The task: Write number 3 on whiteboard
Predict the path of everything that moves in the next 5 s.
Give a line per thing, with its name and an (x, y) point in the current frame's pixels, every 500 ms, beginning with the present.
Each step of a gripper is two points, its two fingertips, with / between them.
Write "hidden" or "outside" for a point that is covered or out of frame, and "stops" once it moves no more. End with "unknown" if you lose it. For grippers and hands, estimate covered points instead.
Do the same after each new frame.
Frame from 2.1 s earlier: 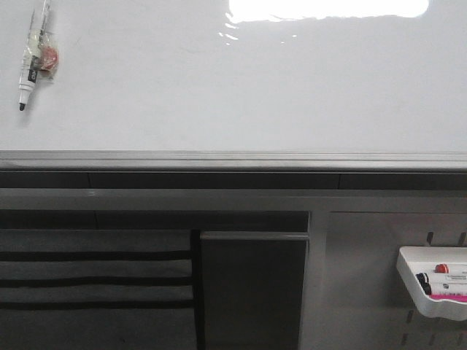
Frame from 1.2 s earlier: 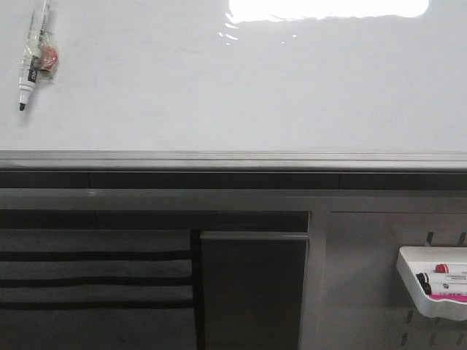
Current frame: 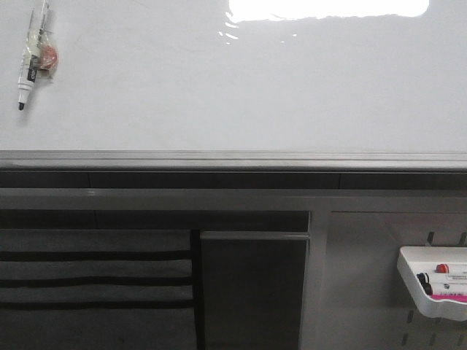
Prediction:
black-tipped whiteboard marker with taped red magnet: (36, 52) (36, 52) (36, 52) (36, 52) (37, 52) (38, 51) (43, 50) (64, 44) (90, 41) (117, 44) (123, 45)
left gripper: outside outside outside outside outside (66, 90)/(63, 61) (54, 90)/(62, 64) (45, 102)/(48, 69) (54, 114)/(51, 74) (87, 124)/(82, 76) (93, 125)/(89, 77)
right gripper: outside outside outside outside outside outside outside outside (337, 35)/(373, 45) (192, 12)/(223, 10) (156, 21)/(191, 21)

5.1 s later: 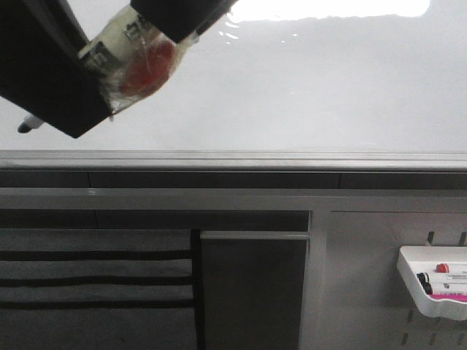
black-tipped whiteboard marker with taped red magnet: (123, 45) (123, 46) (123, 46) (189, 34) (355, 3) (457, 50) (392, 12) (322, 10) (303, 25) (287, 70) (275, 77)
left gripper: (93, 125)/(89, 77) (93, 125)/(89, 77) (93, 125)/(89, 77) (71, 94)/(66, 55) (15, 16)/(9, 0) outside outside outside outside outside outside
right gripper: (155, 25)/(191, 26) (153, 33)/(184, 29) (151, 41)/(176, 32) (151, 42)/(175, 32) outside outside (400, 0)/(410, 1) (335, 1)/(344, 8) (312, 17)/(321, 23) (294, 64)/(305, 66) (281, 71)/(294, 73)

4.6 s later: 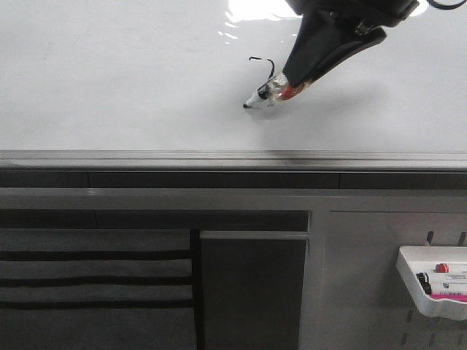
black-tipped whiteboard marker with taped red magnet: (282, 85) (274, 75) (277, 46) (346, 7) (339, 2) (285, 7) (242, 9) (242, 17) (243, 23) (147, 20) (54, 17)
left gripper: outside outside outside outside (2, 5)/(0, 0) (119, 57)/(110, 20) (217, 90)/(204, 35) (217, 59)/(208, 31) (215, 64)/(207, 35) (132, 52)/(125, 29) (52, 39)/(45, 23)
right gripper: (288, 79)/(300, 81) (280, 69)/(293, 72) (285, 37)/(299, 42) (375, 0)/(390, 4) outside outside (286, 13)/(303, 4) (287, 17)/(304, 7) (286, 23)/(306, 9) outside outside

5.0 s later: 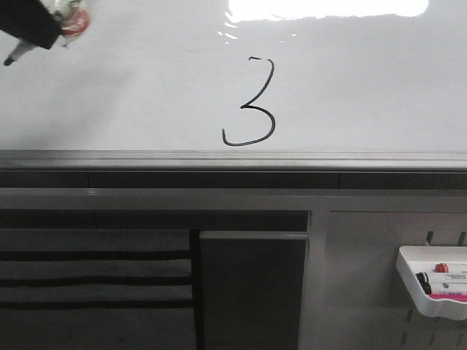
black-tipped whiteboard marker with taped red magnet: (57, 17) (7, 4) (23, 45) (27, 55) stops
left gripper: (55, 40)/(48, 23) (5, 27)/(3, 11) (24, 74)/(32, 44) (36, 83)/(43, 49) (3, 86)/(7, 46) outside outside outside outside outside outside

